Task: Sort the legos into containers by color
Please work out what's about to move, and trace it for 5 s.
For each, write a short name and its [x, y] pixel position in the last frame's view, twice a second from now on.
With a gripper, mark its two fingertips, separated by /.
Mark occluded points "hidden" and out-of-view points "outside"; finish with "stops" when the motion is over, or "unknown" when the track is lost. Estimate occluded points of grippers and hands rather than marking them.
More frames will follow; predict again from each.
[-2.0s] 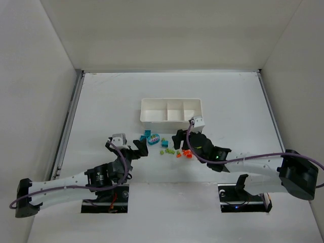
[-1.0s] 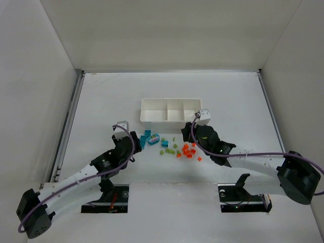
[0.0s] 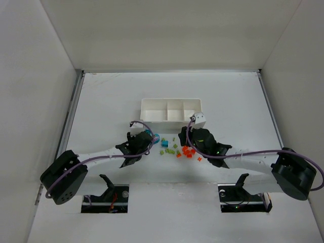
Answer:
long teal brick: hidden [145, 127] hidden [147, 118] stops
square teal brick: [165, 144] [165, 144] [165, 144] hidden hidden hidden [159, 137] hidden hidden [157, 112] [157, 112]
robot's left gripper: [137, 143]/[143, 142] [140, 131]/[146, 130] [145, 114]/[152, 113] [140, 116]/[149, 114] [134, 138]/[144, 136] [132, 142]/[143, 140] [134, 143]/[145, 141] [135, 143]/[146, 141] [137, 146]/[148, 144] [144, 140]/[157, 140] [145, 139]/[159, 140]
robot's right gripper: [179, 134]/[188, 131] [180, 134]/[184, 132] [171, 139]/[178, 136] [161, 143]/[171, 138] [159, 145]/[167, 141] [160, 146]/[168, 142] [162, 143]/[168, 141] [156, 128]/[163, 125] [151, 114]/[161, 110] [158, 119]/[169, 114] [165, 118]/[178, 113]

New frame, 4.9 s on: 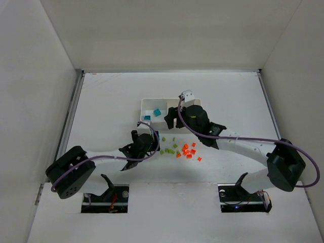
square teal brick: hidden hidden hidden hidden [147, 133] hidden hidden hidden hidden hidden [152, 118]
robot's left gripper: [144, 139]/[158, 140] [149, 137]/[161, 139] [152, 137]/[161, 139] [150, 118]/[159, 118] [146, 114]/[160, 112] [127, 123]/[136, 119] [118, 135]/[128, 130] [119, 135]/[128, 130] [124, 136]/[132, 133] [144, 144]/[152, 143] [155, 148]/[163, 150]
robot's right gripper: [165, 117]/[177, 113] [165, 120]/[177, 117] [170, 118]/[182, 115] [179, 114]/[186, 113] [176, 116]/[185, 114] [152, 140]/[162, 136] [144, 133]/[155, 131] [147, 131]/[153, 131] [147, 129]/[154, 128] [150, 112]/[157, 111] [161, 116]/[166, 115]

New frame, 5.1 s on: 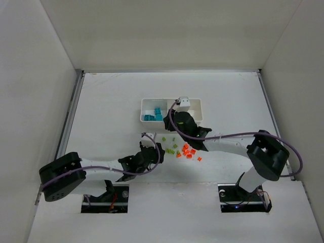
small orange lego: [193, 151] [193, 151] [193, 151] hidden hidden hidden hidden hidden hidden [191, 120] [191, 120]
robot's left gripper: [156, 149]/[164, 150] [157, 149]/[164, 151] [160, 149]/[163, 150] [164, 132]/[167, 132] [172, 111]/[175, 111] [171, 109]/[179, 109] [169, 120]/[176, 121] [155, 132]/[164, 133] [156, 134]/[166, 136] [158, 137]/[166, 138] [161, 138]/[168, 138]
robot's right gripper: [164, 119]/[168, 118] [172, 133]/[178, 133] [178, 138]/[183, 137] [187, 141]/[192, 141] [190, 148]/[196, 149] [191, 151]/[198, 152] [190, 150]/[195, 151] [192, 146]/[196, 146] [193, 112]/[197, 113] [190, 108]/[197, 108] [188, 135]/[194, 136]

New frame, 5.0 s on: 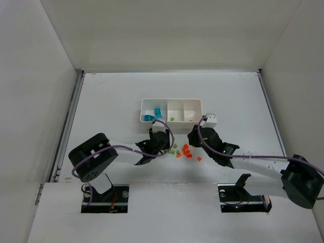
small orange lego: [193, 145] hidden hidden hidden hidden hidden hidden hidden hidden hidden [188, 117]
robot's left gripper: [161, 138]/[168, 138] [164, 136]/[167, 136] [169, 118]/[173, 118] [171, 130]/[176, 131] [172, 139]/[177, 140] [175, 138]/[177, 138] [173, 118]/[175, 119] [170, 113]/[176, 113] [161, 128]/[167, 129] [164, 134]/[172, 136] [170, 133]/[178, 135]
robot's right gripper: [189, 134]/[194, 134] [190, 143]/[197, 144] [191, 145]/[197, 145] [191, 144]/[197, 145] [191, 145]/[196, 145] [191, 145]/[196, 146] [191, 144]/[195, 145] [191, 143]/[195, 144] [193, 143]/[195, 143] [193, 115]/[195, 116] [189, 109]/[196, 110]

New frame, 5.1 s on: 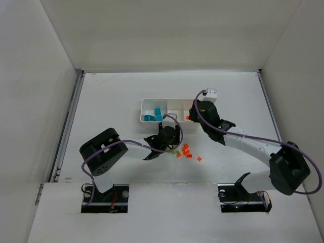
stepped orange lego: [185, 147] [185, 147] [185, 147] [185, 147] [185, 147] [184, 147] [185, 145] [185, 141] [192, 121] [191, 115] [188, 119]
robot's left gripper: [171, 133]/[179, 134] [175, 130]/[182, 132] [176, 130]/[179, 131] [176, 123]/[178, 123] [173, 112]/[176, 112] [166, 112]/[173, 113] [158, 131]/[165, 132] [157, 134]/[164, 135] [160, 140]/[167, 142] [160, 147]/[167, 148] [160, 152]/[166, 154]
robot's right gripper: [190, 110]/[197, 111] [193, 133]/[198, 133] [189, 141]/[194, 142] [188, 147]/[193, 147] [187, 147]/[192, 147] [183, 146]/[189, 146] [185, 144]/[190, 144] [187, 141]/[189, 141] [193, 121]/[196, 122] [193, 111]/[196, 111] [190, 111]/[195, 111]

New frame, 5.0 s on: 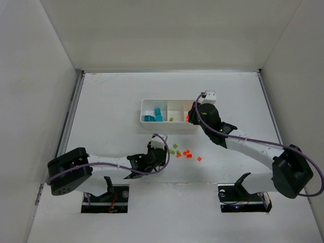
small orange lego: [199, 159] [199, 159] [199, 159] [199, 159] hidden hidden hidden hidden hidden hidden [196, 118]
robot's left gripper: [160, 152]/[166, 154] [164, 149]/[170, 151] [166, 147]/[168, 148] [170, 121]/[172, 121] [172, 114]/[175, 115] [172, 111]/[179, 112] [168, 127]/[174, 128] [166, 142]/[172, 143] [166, 145]/[171, 147] [168, 147]/[173, 149] [170, 146]/[172, 146]
robot's right gripper: [189, 112]/[194, 112] [187, 124]/[193, 124] [190, 140]/[194, 140] [194, 150]/[200, 150] [197, 157]/[204, 158] [197, 158]/[203, 159] [199, 158]/[201, 158] [196, 138]/[198, 138] [193, 112]/[197, 113] [185, 113]/[192, 114] [185, 136]/[191, 136]

